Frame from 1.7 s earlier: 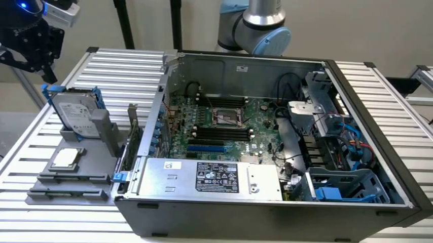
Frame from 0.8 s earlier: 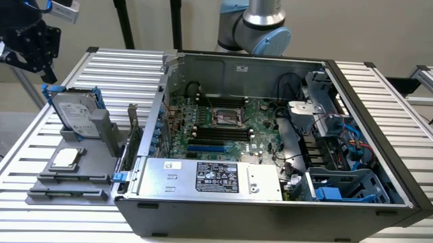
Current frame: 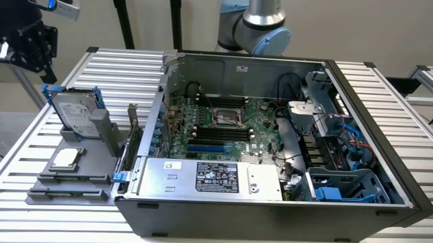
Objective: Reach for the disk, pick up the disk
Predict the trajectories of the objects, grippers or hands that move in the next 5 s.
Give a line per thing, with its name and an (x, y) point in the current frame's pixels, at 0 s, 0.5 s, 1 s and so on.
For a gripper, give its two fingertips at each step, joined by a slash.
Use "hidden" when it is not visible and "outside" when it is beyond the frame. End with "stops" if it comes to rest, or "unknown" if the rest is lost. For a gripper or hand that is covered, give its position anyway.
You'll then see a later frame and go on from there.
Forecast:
gripper: (51, 81)/(51, 82) (52, 81)/(51, 82) (52, 81)/(52, 81) (54, 79)/(52, 82) (56, 77)/(50, 85) (58, 75)/(48, 88) (61, 77)/(50, 92) (63, 81)/(53, 95) (65, 84)/(54, 99) (66, 87)/(56, 102) (67, 89)/(57, 104)

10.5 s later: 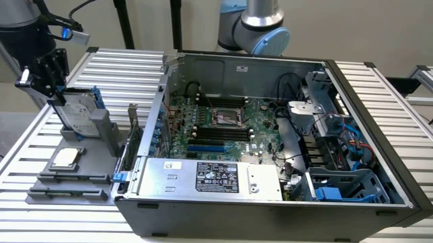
hard disk in blue caddy: (78, 112) (76, 107) (75, 101) (73, 94) (72, 86) (72, 77) (75, 67) (79, 58) (81, 49) (86, 37) (93, 28)
gripper: (65, 97)/(61, 104) (63, 92)/(58, 99) (60, 85)/(55, 92) (57, 76)/(51, 83) (54, 67)/(48, 74) (54, 57)/(48, 64) (57, 47)/(51, 53) (62, 36)/(56, 42) (64, 24)/(58, 30) (66, 12)/(60, 17) outside/(65, 4)

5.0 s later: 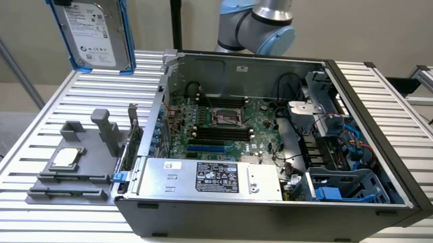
hard disk in blue caddy: (93, 28) (103, 28) (111, 31) (119, 34) (126, 37) (138, 39) (151, 40) (168, 43) (183, 44) (198, 46) (213, 48)
gripper: outside/(65, 4) outside/(78, 4) (91, 1)/(86, 7) (99, 4)/(94, 10) (107, 7)/(102, 14) (118, 9)/(113, 16) (132, 11)/(128, 18) (148, 13)/(145, 20) (163, 15)/(161, 22) (179, 17)/(177, 24) (194, 19)/(194, 26)

